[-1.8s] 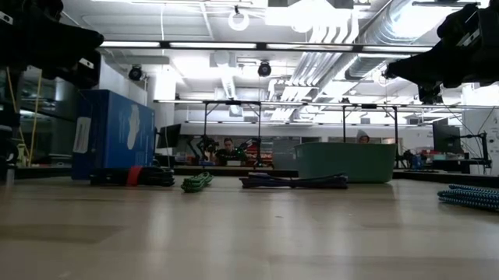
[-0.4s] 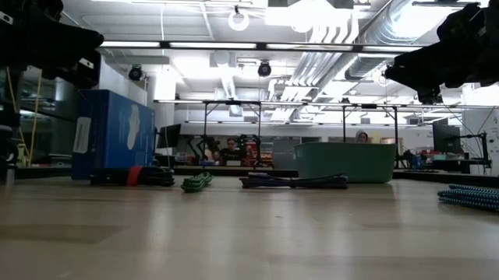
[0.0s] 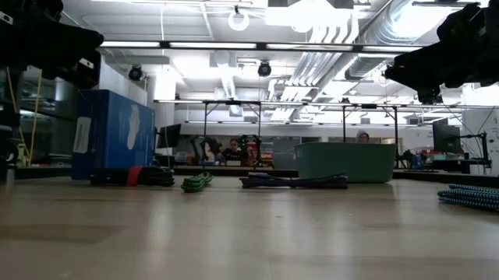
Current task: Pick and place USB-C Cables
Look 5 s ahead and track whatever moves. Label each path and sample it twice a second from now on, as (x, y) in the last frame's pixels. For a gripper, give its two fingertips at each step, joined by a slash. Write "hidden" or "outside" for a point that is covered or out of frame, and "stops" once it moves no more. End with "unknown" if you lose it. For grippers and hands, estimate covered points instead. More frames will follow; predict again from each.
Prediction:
robot's right gripper: (394, 63)/(386, 75) (394, 63)/(386, 75) (395, 44)/(387, 58) outside outside (321, 25)/(322, 37) (304, 106)/(304, 113) (300, 158)/(298, 159) (302, 186)/(300, 181) (305, 189)/(304, 185) (309, 190)/(309, 189)

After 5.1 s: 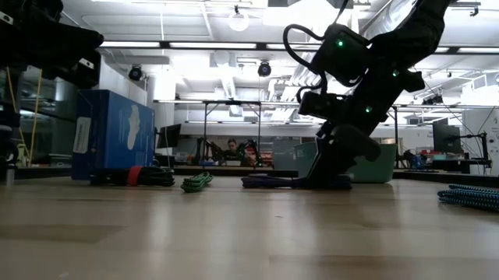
dark purple bundled cable: (296, 182) (304, 173) (333, 123) (337, 56) (337, 32) (333, 35) (326, 63) (332, 107) (349, 133) hidden hidden
robot's right gripper: (310, 190)/(309, 190) (323, 187)/(323, 187) (348, 125)/(348, 125) (339, 28)/(339, 28) (338, 35)/(338, 35) (338, 36)/(338, 36) (310, 68)/(310, 68) (339, 112)/(339, 112) (350, 147)/(350, 147) (345, 165)/(345, 165) (345, 165)/(345, 164)

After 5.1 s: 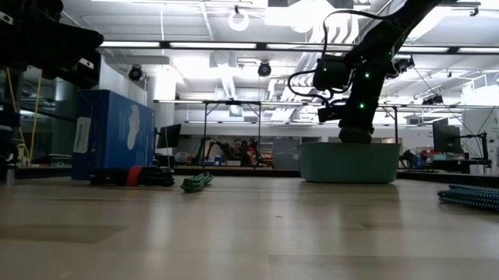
robot's left gripper: (99, 38)/(99, 38) (99, 38)/(99, 38) (99, 38)/(99, 38) (99, 38)/(99, 38) (99, 38)/(99, 37) (100, 30)/(100, 30) (103, 33)/(103, 33) (107, 36)/(107, 36) (122, 60)/(117, 54) (129, 71)/(121, 56) (146, 76)/(148, 62)
robot's right gripper: (345, 165)/(345, 163) (336, 151)/(337, 147) (325, 90)/(326, 93) (328, 25)/(327, 34) outside/(328, 12) outside/(332, 4) outside stops

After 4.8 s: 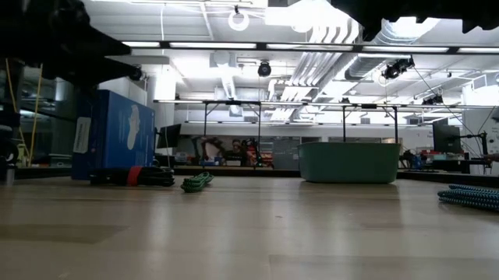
black cable with red strap: (133, 177) (133, 177) (133, 177) (133, 177) (133, 177) (133, 177) (132, 169) (159, 110) (185, 49) (192, 41) (213, 41)
robot's left gripper: (136, 70)/(132, 53) (155, 103)/(160, 96) (148, 151)/(148, 150) (144, 174)/(146, 178) (139, 186)/(139, 191) (138, 188)/(138, 192) (136, 179)/(136, 179) (178, 121)/(178, 120) (193, 41)/(193, 40) (194, 32)/(193, 30) (230, 44)/(231, 43)
robot's right gripper: outside outside outside/(332, 1) outside/(332, 1) outside/(332, 1) outside/(332, 1) outside/(332, 2) outside/(332, 2) outside/(318, 8) (316, 2)/(312, 16) (265, 10)/(265, 24)

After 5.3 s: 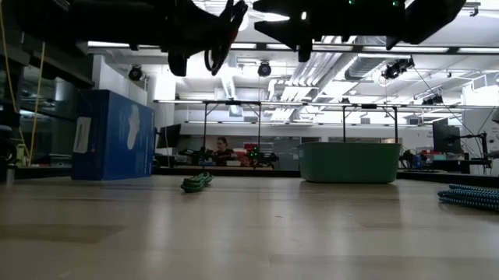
black cable with red strap: (225, 35) (226, 30) (225, 29) (223, 28) (224, 28) (227, 27) (272, 30) (327, 35) (341, 38) (337, 74) (333, 110)
robot's left gripper: (234, 31)/(234, 29) (235, 24)/(235, 22) (235, 23)/(235, 21) (235, 22)/(235, 20) (235, 27)/(235, 16) (235, 31)/(231, 5) (190, 59)/(190, 44) (162, 36)/(157, 18) stops
robot's right gripper: (253, 3)/(254, 22) outside/(233, 14) outside/(208, 16) outside/(207, 9) (206, 2)/(206, 5) (210, 6)/(210, 9) (248, 21)/(248, 22) (318, 14)/(318, 15) (325, 12)/(325, 13) (312, 51)/(313, 52) (318, 111)/(319, 111)

